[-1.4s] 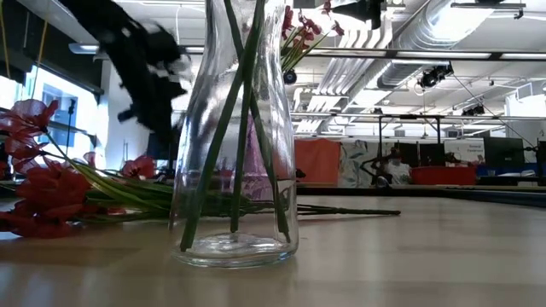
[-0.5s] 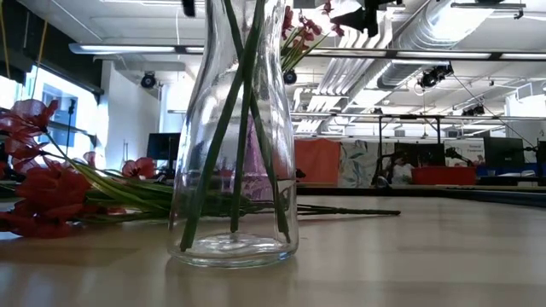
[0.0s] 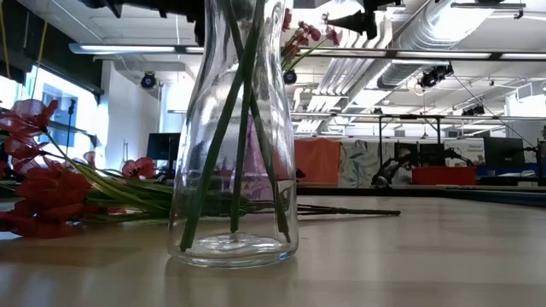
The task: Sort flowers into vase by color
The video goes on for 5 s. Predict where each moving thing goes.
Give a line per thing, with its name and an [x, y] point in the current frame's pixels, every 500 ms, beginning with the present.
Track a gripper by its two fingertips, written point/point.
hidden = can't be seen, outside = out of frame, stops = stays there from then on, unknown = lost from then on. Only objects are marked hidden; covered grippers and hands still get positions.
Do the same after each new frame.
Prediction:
red flower bunch: [247, 17] [250, 21] [253, 26] [256, 30] [256, 30] [258, 30] [258, 30] [260, 33] [258, 31] [254, 26] [254, 26]
robot's left gripper: [255, 11]/[255, 11] [254, 32]/[256, 21] [226, 41]/[225, 12] [240, 31]/[242, 5] [246, 25]/[249, 10] [249, 9]/[249, 9] [250, 21]/[253, 9] [262, 32]/[267, 22] outside outside outside

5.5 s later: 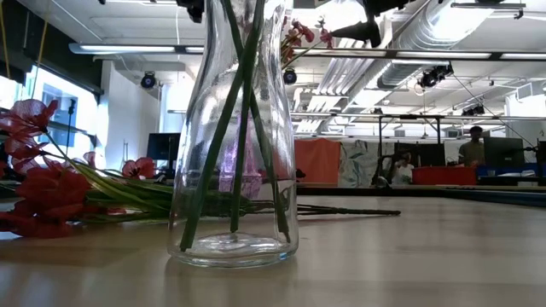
clear glass vase with green stems: [236, 132] [236, 132] [236, 132] [236, 132] [236, 132] [236, 132] [236, 132] [236, 132] [239, 132] [250, 132] [254, 131]
red flower bunch: [254, 32] [259, 44] [264, 50] [268, 55] [268, 55] [266, 55] [260, 55] stops
robot's left gripper: outside [250, 19]/[251, 14] [222, 16]/outside [182, 29]/[178, 9] [164, 16]/outside [167, 9]/outside [166, 16]/outside [167, 17]/outside [173, 27]/[174, 8] stops
robot's right gripper: outside/[328, 34] outside/[328, 34] outside/[327, 33] outside/[338, 26] outside outside outside outside [492, 37]/[452, 92] [369, 162]/[356, 173] [330, 46]/[314, 67]

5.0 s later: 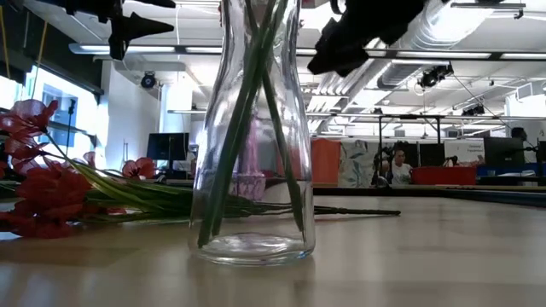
red flower bunch: [128, 186] [128, 186] [128, 186] [128, 186] [155, 187] [188, 189] [258, 124] [337, 41] [409, 3] hidden hidden
robot's left gripper: [175, 29]/[176, 10] [174, 32]/[176, 13] [174, 32]/[176, 13] [174, 32]/[176, 13] [174, 32]/[176, 13] [174, 27]/[175, 7] [174, 29]/[175, 10] [173, 32]/[176, 15] outside outside outside
robot's right gripper: [330, 46]/[314, 67] [394, 56]/[382, 69] [374, 139]/[363, 147] [303, 200]/[295, 200] [286, 215]/[277, 214] [306, 216]/[306, 216] [446, 129]/[446, 129] [427, 80]/[427, 80] outside outside outside

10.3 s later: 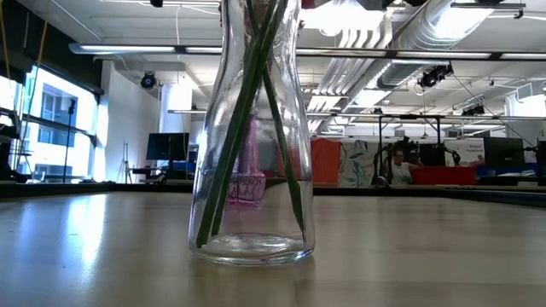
red flower bunch: [286, 17] [277, 21] [267, 32] [261, 42] [261, 47] [259, 47] [258, 47] [258, 47] [250, 47] [240, 49] [233, 51]
robot's right gripper: outside outside outside [227, 6]/[227, 6] [224, 16]/[226, 21] outside/[227, 18] outside outside [229, 5]/[229, 5] [221, 34]/[221, 34] [218, 42]/[218, 42]

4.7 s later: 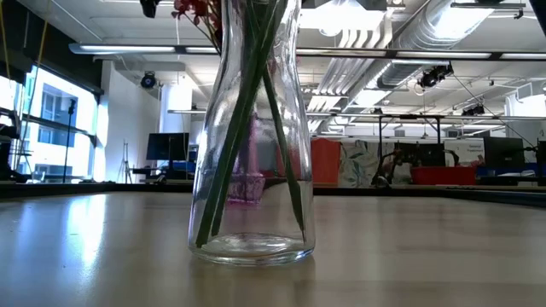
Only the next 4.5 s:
robot's left gripper: outside outside outside outside outside outside outside outside [155, 54]/[155, 54] [141, 125]/[141, 125]
robot's right gripper: [219, 39]/[219, 39] [217, 43]/[218, 44] [213, 27]/[219, 38] outside/[246, 7] outside [360, 14]/[360, 15] [388, 5]/[388, 5] [366, 3]/[366, 3] [365, 16]/[365, 16] [369, 22]/[369, 22]

